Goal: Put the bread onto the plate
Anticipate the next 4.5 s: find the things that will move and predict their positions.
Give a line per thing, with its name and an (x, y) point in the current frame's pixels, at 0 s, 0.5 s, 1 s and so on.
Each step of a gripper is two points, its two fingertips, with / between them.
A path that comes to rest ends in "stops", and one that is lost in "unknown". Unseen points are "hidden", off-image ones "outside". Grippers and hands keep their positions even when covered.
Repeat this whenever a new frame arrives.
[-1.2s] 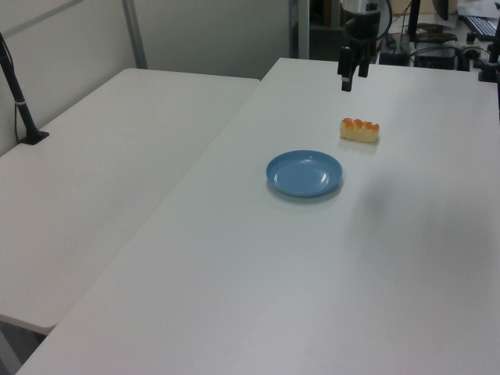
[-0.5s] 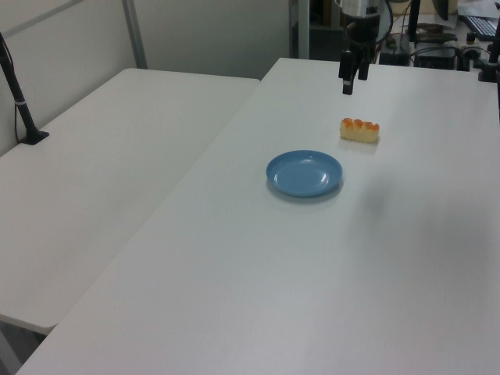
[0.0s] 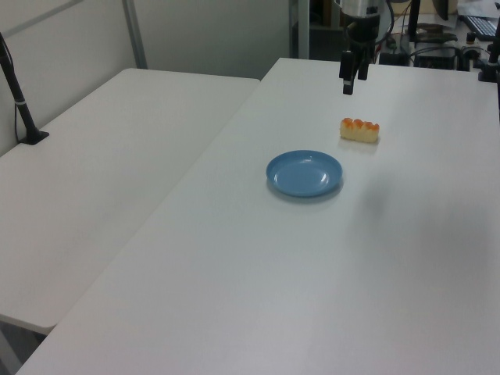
bread: (359, 130) (359, 130) (359, 130) (359, 130) (359, 130) (348, 126) (326, 119) (309, 154) (302, 171) (302, 171)
gripper: (361, 80)/(348, 94) (365, 74)/(354, 88) (378, 69)/(367, 82) (367, 99)/(357, 115) (366, 118)/(357, 135) (363, 130)/(360, 136) (331, 117)/(328, 123) (315, 153)/(312, 162) (311, 146)/(300, 165) (347, 85)/(332, 98)

